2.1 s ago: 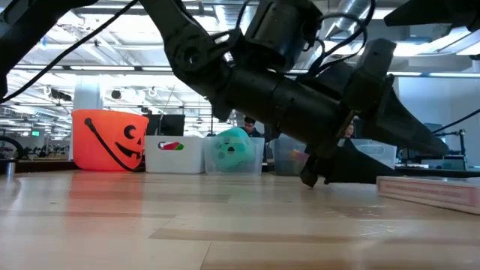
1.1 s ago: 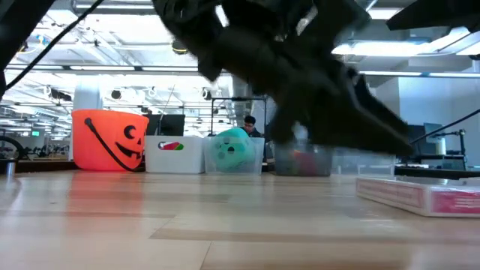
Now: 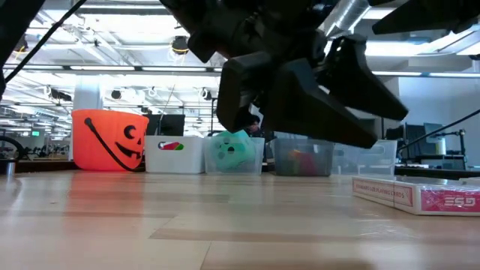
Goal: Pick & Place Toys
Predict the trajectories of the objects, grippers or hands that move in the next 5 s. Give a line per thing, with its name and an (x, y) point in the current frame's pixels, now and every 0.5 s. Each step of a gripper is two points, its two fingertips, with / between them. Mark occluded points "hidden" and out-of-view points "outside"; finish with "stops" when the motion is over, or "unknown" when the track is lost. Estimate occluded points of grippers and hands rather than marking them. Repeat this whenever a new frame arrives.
red playing card box: (420, 195) (419, 195) (369, 185) (315, 181) (293, 181) stops
robot's left gripper: (401, 114)/(370, 138) (383, 176)/(356, 205) (316, 201)/(306, 219) (274, 190)/(287, 198) (286, 128)/(293, 132) (272, 160)/(253, 175) (266, 165)/(247, 183) (279, 161)/(252, 180) (285, 160)/(256, 177) (287, 158)/(262, 169) (285, 163)/(259, 172)
robot's right gripper: (371, 1)/(374, 29) (362, 9)/(368, 35) (363, 15)/(369, 40) (364, 14)/(371, 42) (364, 14)/(371, 43) (369, 16)/(374, 45) (367, 21)/(373, 47) (364, 25)/(370, 50) (364, 25)/(370, 50) (359, 28)/(367, 52) (358, 29)/(366, 52)

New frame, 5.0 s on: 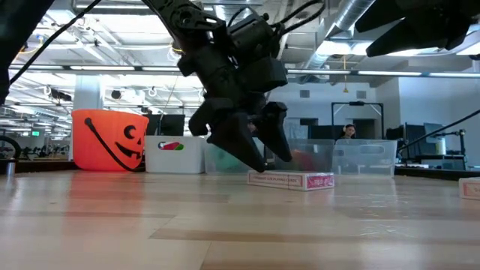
red playing card box: (291, 180) (288, 179) (288, 170) (293, 118) (283, 63) (274, 48) (285, 15) (305, 25) (323, 40) (353, 72) (358, 87)
robot's left gripper: (285, 163)/(259, 172) (280, 183)/(256, 192) (276, 181)/(259, 188) (283, 114)/(276, 120) (273, 74)/(278, 71) (261, 67)/(252, 45) (280, 34)/outside (291, 43)/(283, 6) (271, 60)/(267, 44) (231, 53)/(237, 50) (224, 60)/(230, 57)
robot's right gripper: (358, 29)/(366, 52) (358, 29)/(366, 53) (360, 31)/(368, 55) (360, 30)/(367, 54) (355, 28)/(363, 51) (348, 24)/(339, 30) (320, 6)/(314, 3) (309, 15)/(306, 12) (316, 23)/(317, 23) (355, 75)/(359, 73) (361, 82)/(366, 80)

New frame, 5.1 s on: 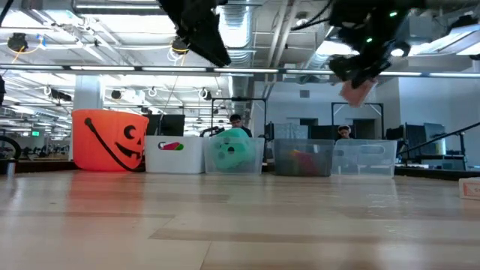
red playing card box: (358, 89) (347, 137) (351, 149) (356, 161) (360, 171) stops
robot's left gripper: (222, 66)/(228, 64) (199, 107)/(202, 111) (211, 102)/(216, 104) (216, 98)/(223, 98) (249, 64)/(235, 40) (312, 101)/(308, 93) (318, 108)/(319, 104) (281, 53)/(276, 36) (276, 16)/outside (275, 19)/(269, 0) (267, 40)/(261, 19)
robot's right gripper: (356, 86)/(361, 84) (342, 132)/(345, 131) (339, 141)/(344, 135) (347, 110)/(356, 104) (355, 36)/(362, 47) (378, 23)/(383, 36) (434, 83)/(438, 90) outside outside outside outside

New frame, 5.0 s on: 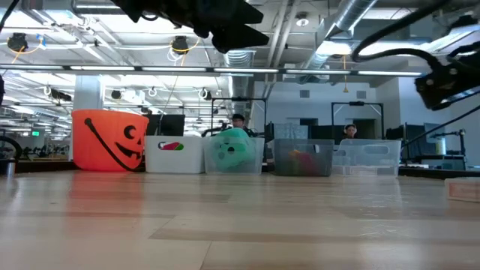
red playing card box: (470, 190) (425, 130) (379, 70) (346, 61) (353, 83) (349, 149) (348, 162) stops
robot's left gripper: (267, 40)/(261, 19) (267, 42)/(261, 23) (259, 38)/(264, 25) (230, 49)/(233, 32) (223, 60)/(226, 43) (223, 59)/(225, 42) (223, 60)/(226, 41) (227, 53)/(230, 32) (234, 37)/(237, 17) (239, 25)/(242, 4) (239, 25)/(241, 4)
robot's right gripper: outside outside (373, 78)/(399, 72) (329, 66)/(353, 60) (340, 92)/(359, 78) (335, 104)/(357, 89) (331, 85)/(354, 78) outside outside outside outside

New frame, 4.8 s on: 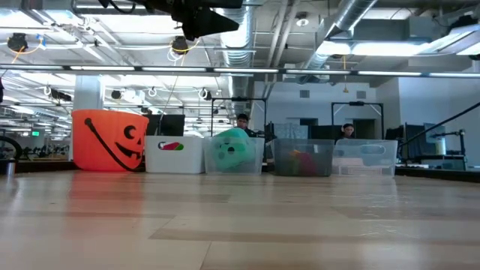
robot's left gripper: (239, 25)/(241, 5) (239, 26)/(241, 5) (239, 25)/(241, 5) (239, 26)/(241, 5) (239, 26)/(241, 5) (239, 26)/(241, 5) (238, 26)/(241, 5) (238, 26)/(241, 5) (238, 28)/(240, 8) (237, 29)/(240, 9) (235, 35)/(238, 16)
robot's right gripper: outside outside outside outside outside outside outside outside outside outside (379, 79)/(409, 78)

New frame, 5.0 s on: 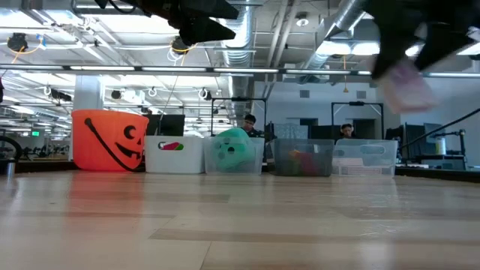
red playing card box: (405, 86) (371, 89) (359, 118) (357, 150) (358, 161) stops
robot's left gripper: (235, 35)/(238, 16) (231, 45)/(235, 23) (216, 70)/(220, 49) (216, 69)/(220, 49) (219, 64)/(224, 43) outside outside (146, 14)/outside (139, 57)/(134, 30) (138, 73)/(132, 45) (138, 73)/(132, 45)
robot's right gripper: (379, 79)/(409, 78) (332, 85)/(356, 77) (337, 95)/(365, 81) (327, 97)/(351, 85) (313, 60)/(338, 65) outside outside (407, 50)/(400, 70) (392, 26)/(369, 59) (357, 69)/(345, 96) (356, 100)/(346, 124)

